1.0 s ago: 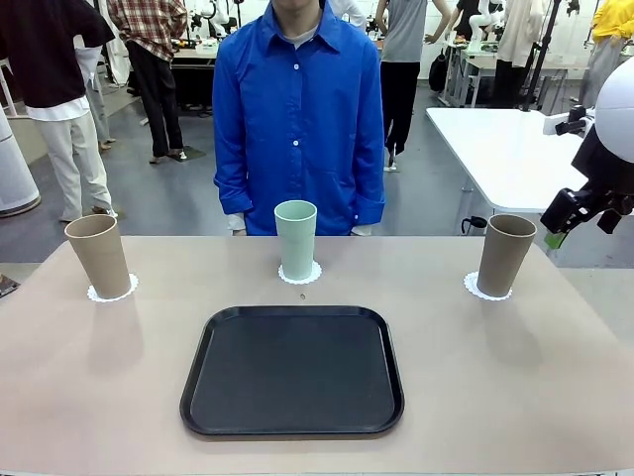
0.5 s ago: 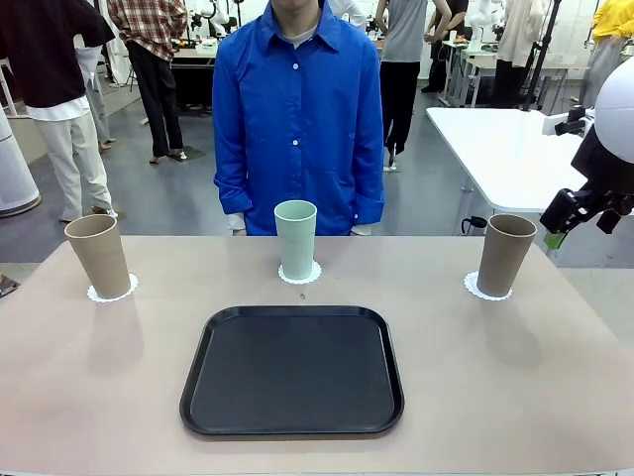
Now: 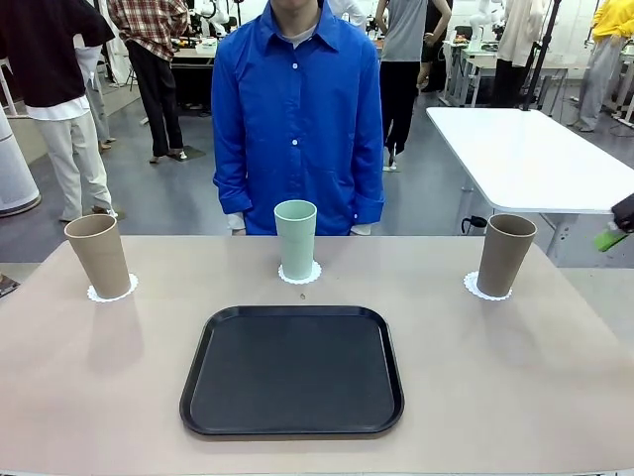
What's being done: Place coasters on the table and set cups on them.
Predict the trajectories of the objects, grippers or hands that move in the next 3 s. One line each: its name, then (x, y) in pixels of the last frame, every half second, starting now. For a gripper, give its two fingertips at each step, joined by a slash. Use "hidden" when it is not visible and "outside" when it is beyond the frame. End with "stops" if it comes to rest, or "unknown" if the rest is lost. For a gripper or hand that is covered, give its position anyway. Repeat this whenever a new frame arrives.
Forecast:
robot's right gripper: outside/(599, 245) outside outside outside outside stops

